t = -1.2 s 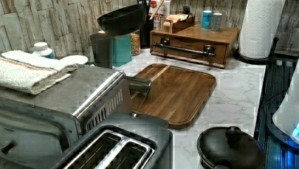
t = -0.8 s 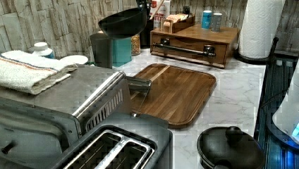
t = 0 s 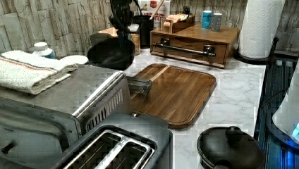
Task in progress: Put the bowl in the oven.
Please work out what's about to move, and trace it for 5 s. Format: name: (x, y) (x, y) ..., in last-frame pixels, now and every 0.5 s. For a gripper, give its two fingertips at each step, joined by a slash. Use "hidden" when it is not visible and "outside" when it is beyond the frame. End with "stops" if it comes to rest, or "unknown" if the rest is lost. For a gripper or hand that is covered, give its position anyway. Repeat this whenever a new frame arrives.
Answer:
black bowl: (111, 54) (101, 68) hidden hidden hidden hidden hidden hidden hidden hidden hidden
black robot gripper: (122, 47)/(124, 45) (110, 64)/(112, 63) (96, 74)/(98, 74) (85, 82)/(87, 81) (76, 86)/(79, 87) (74, 89)/(83, 92) (70, 79)/(92, 88) (70, 65)/(92, 75) (68, 51)/(91, 62) (66, 48)/(89, 59) (66, 49)/(89, 60)

